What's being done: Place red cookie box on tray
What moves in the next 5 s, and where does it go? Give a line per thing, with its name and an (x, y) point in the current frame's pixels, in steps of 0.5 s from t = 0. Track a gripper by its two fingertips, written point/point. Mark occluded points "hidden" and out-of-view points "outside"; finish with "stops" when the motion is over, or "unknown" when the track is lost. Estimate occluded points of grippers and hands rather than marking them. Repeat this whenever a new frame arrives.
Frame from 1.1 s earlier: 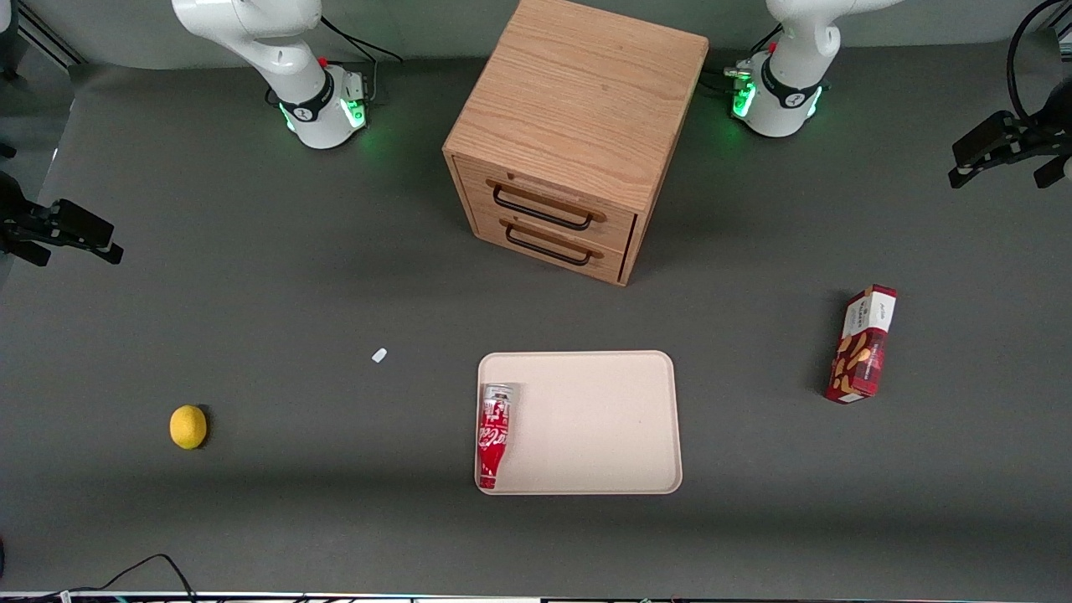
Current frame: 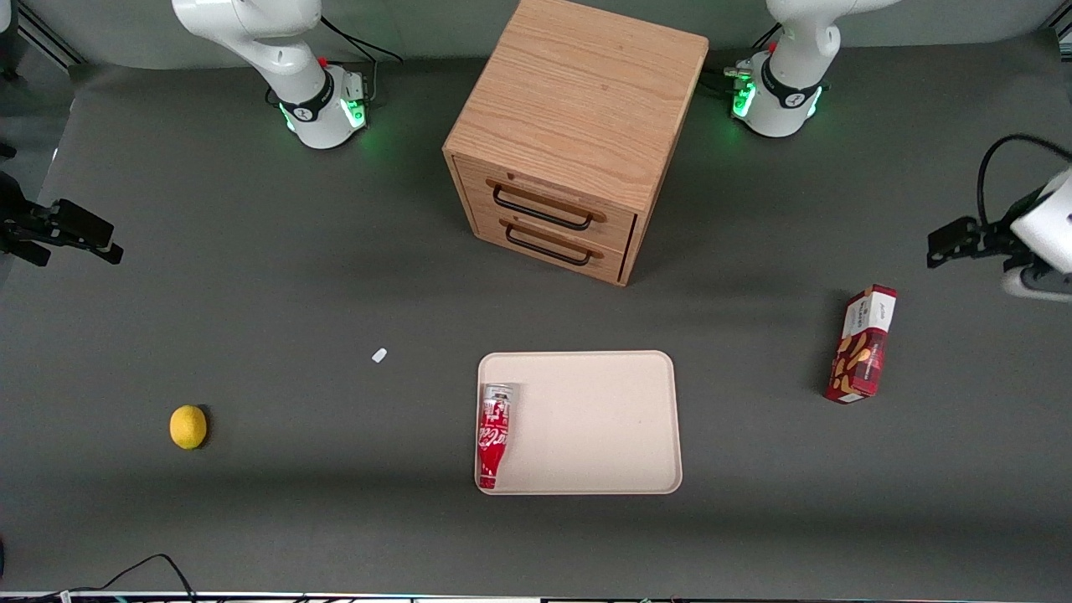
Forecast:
red cookie box: (861, 343) (861, 343) (861, 343) (862, 344) (864, 344) (871, 344) (901, 335) (900, 321) (799, 339) (697, 382) (670, 398)
gripper: (931, 263)/(1002, 271) (900, 317)/(960, 328) (864, 332)/(917, 343) (846, 340)/(896, 351) (843, 343)/(885, 352) (857, 348)/(867, 350) (906, 339)/(916, 341) (900, 322)/(911, 324) (785, 341)/(796, 341) (680, 390)/(689, 390) (661, 410)/(669, 409)

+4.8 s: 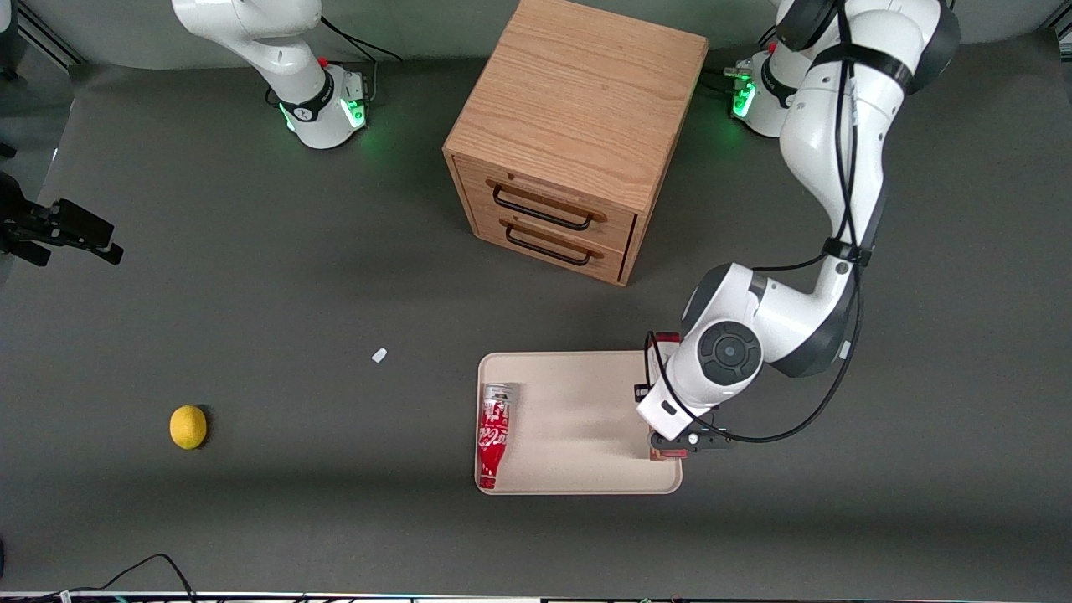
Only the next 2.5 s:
gripper: (661, 401)/(670, 401) (658, 415)/(666, 415) (653, 416)/(668, 415) (642, 427)/(685, 426) (694, 417)/(750, 416) (849, 318)/(912, 324)

